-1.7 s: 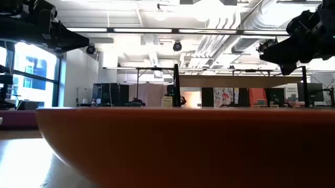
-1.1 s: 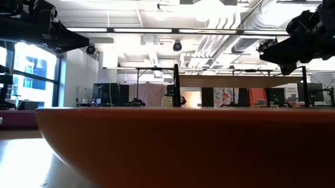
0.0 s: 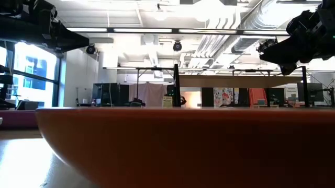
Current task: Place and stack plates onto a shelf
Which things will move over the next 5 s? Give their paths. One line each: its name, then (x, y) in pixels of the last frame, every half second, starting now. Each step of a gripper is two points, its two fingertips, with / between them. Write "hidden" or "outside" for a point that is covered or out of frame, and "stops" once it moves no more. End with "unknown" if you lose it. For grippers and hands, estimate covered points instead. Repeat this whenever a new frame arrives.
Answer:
robot's left gripper: (89, 43)/(89, 41) (89, 43)/(89, 41) (89, 43)/(89, 41) (89, 44)/(89, 39) (89, 41)/(90, 35) (87, 28)/(87, 22) (83, 16)/(83, 9) outside outside (101, 12)/(102, 6) (102, 12)/(102, 5)
robot's right gripper: (264, 53)/(261, 57) (264, 53)/(261, 57) (264, 53)/(261, 57) (264, 53)/(261, 57) (264, 53)/(261, 57) (260, 42)/(258, 47) (264, 12)/(261, 18) outside outside (262, 6)/(262, 14) (265, 35)/(268, 42)

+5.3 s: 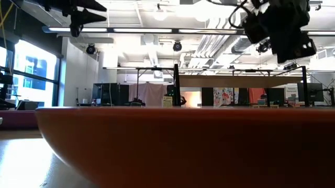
pink plate: hidden hidden hidden hidden (296, 107) (279, 89) (258, 67) (237, 44) (254, 62) (261, 70) (257, 70)
robot's left gripper: (107, 19)/(107, 12) (111, 26)/(111, 19) (110, 27)/(111, 20) (110, 27)/(111, 20) (107, 34)/(108, 27) (107, 34)/(108, 27) (107, 36)/(108, 29) (107, 36)/(109, 30) (107, 37)/(109, 31) stops
robot's right gripper: (276, 56)/(280, 62) (287, 90)/(293, 96) (291, 118)/(296, 120) (296, 129)/(299, 129) (298, 115)/(298, 115) (272, 64)/(272, 64) (261, 22)/(261, 22) (234, 34)/(234, 34) (250, 61)/(250, 61) (259, 67)/(259, 67) (255, 69)/(255, 69)

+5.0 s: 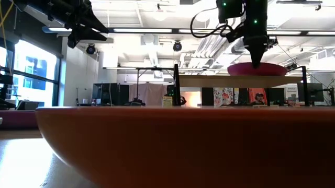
robot's left gripper: (107, 39)/(109, 33) (107, 39)/(109, 33) (107, 39)/(109, 33) (107, 37)/(109, 31) outside outside outside (125, 7)/outside (132, 54)/(135, 39) (132, 95)/(137, 82) (124, 117)/(130, 106)
robot's right gripper: (255, 69)/(255, 69) (256, 71)/(256, 71) (254, 72)/(254, 72) (250, 62)/(251, 62) (246, 46)/(248, 49) (249, 34)/(252, 38) (242, 11)/(246, 17) (250, 3)/(255, 10) (250, 6)/(255, 13) stops

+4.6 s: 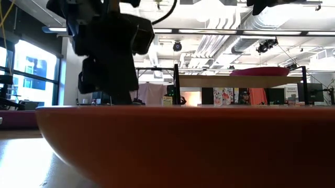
orange plate: (205, 148) (205, 148) (205, 148) (205, 148) (199, 136) (168, 82) (141, 53) (106, 36) (92, 29) (99, 34) (112, 31)
robot's left gripper: (129, 103)/(134, 91) (124, 119)/(130, 109) (126, 117)/(132, 105) (126, 125)/(132, 113) (126, 128)/(131, 120) (129, 125)/(129, 124) (127, 112)/(127, 111) (101, 80)/(101, 80) (98, 67)/(98, 67) (102, 69)/(102, 69) (105, 68)/(105, 68)
robot's right gripper: (251, 7)/(255, 14) (251, 7)/(255, 14) (252, 8)/(256, 14) (252, 8)/(256, 14) (252, 8)/(256, 14) (252, 8)/(256, 14) (254, 7)/(258, 13) outside (227, 13)/(233, 21) (199, 37)/(208, 44) (190, 41)/(199, 48)

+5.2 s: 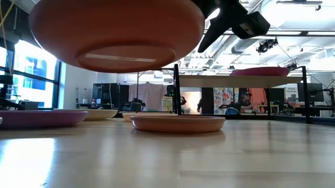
orange plate: (117, 29) (124, 30) (132, 31) (164, 46) (213, 34) (230, 30) (241, 32) (250, 35) (247, 43) (258, 53) (258, 66)
robot's left gripper: (111, 65)/(111, 65) (116, 62)/(116, 62) (115, 63)/(117, 60) (114, 61)/(116, 53) (119, 49)/(122, 42) (129, 55)/(131, 50) (137, 56)/(140, 52) (146, 46)/(149, 43) (144, 48)/(147, 45) (144, 48)/(146, 46) (141, 52)/(143, 50)
robot's right gripper: (190, 44)/(198, 50) (196, 48)/(196, 48) (196, 48)/(196, 48) (211, 53)/(211, 53) (246, 36)/(246, 36) (251, 26)/(251, 26) (266, 27)/(266, 27) (272, 29)/(272, 29) (272, 41)/(272, 41) (284, 52)/(284, 52) (284, 63)/(284, 64)

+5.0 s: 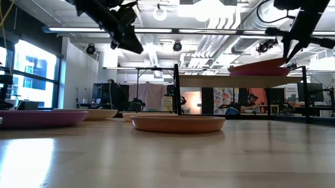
pink plate: (260, 73) (256, 71) (254, 71) (252, 71) (251, 70) (251, 71) stops
orange plate: (258, 66) (255, 68) (253, 69) (253, 68) (252, 68) (252, 68) (251, 68) (251, 68) (252, 67) (250, 67) (249, 68)
robot's right gripper: (284, 63)/(284, 64) (280, 67)/(280, 67) (278, 67)/(278, 67) (278, 67)/(278, 67) (278, 67)/(279, 67) (278, 67)/(278, 67) (278, 67)/(278, 67) (278, 67)/(278, 67) (275, 65)/(278, 66) (278, 65)/(281, 66) (245, 49)/(247, 51)

